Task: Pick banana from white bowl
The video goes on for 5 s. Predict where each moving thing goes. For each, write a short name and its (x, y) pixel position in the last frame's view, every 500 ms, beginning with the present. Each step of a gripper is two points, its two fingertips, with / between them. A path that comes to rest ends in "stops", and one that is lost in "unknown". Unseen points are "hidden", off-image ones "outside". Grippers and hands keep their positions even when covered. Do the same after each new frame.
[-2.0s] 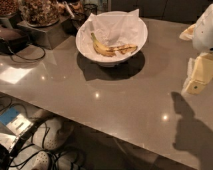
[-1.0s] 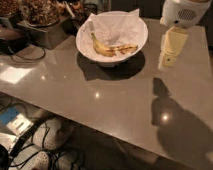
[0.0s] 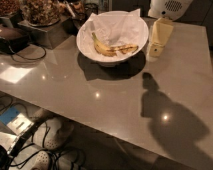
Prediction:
robot gripper with yellow fingers: (152, 61)/(149, 57) (138, 51)/(135, 48) (133, 48)/(130, 45) (123, 43)/(121, 40) (113, 38)/(111, 35) (110, 37)/(109, 34) (110, 38)/(109, 35) (110, 40)/(109, 36) (110, 42)/(110, 38) (109, 44)/(109, 40) (109, 45)/(109, 41)

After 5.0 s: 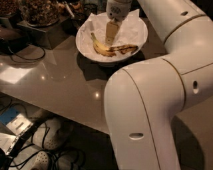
robot gripper with yellow fingers: (109, 45)/(109, 41) (108, 48)/(108, 43) (108, 51)/(108, 45) (108, 52)/(108, 46) (109, 53)/(109, 47) (109, 55)/(109, 48) (109, 55)/(110, 48) (109, 56)/(110, 49) (109, 57)/(110, 49) stops

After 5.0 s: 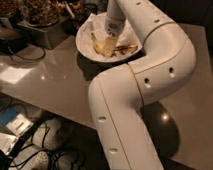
spotted yellow banana: (112, 50) (111, 50) (111, 50) (112, 48) (115, 44) (115, 42) (117, 40) (124, 38) (131, 41) (135, 42) (139, 44)
robot gripper with yellow fingers: (108, 58)/(109, 49) (109, 56)/(109, 49) (109, 55)/(109, 49) (109, 53)/(110, 47) (112, 48)/(113, 42) (112, 47)/(113, 41) (113, 45)/(114, 39) (120, 43)/(121, 37) (127, 46)/(127, 40) (131, 48)/(131, 41) (134, 50)/(134, 43)

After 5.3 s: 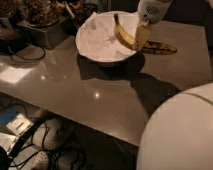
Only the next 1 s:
spotted yellow banana: (141, 45) (142, 49) (144, 53)
robot gripper with yellow fingers: (137, 51)/(137, 44) (138, 55)/(138, 48) (138, 59)/(138, 52)

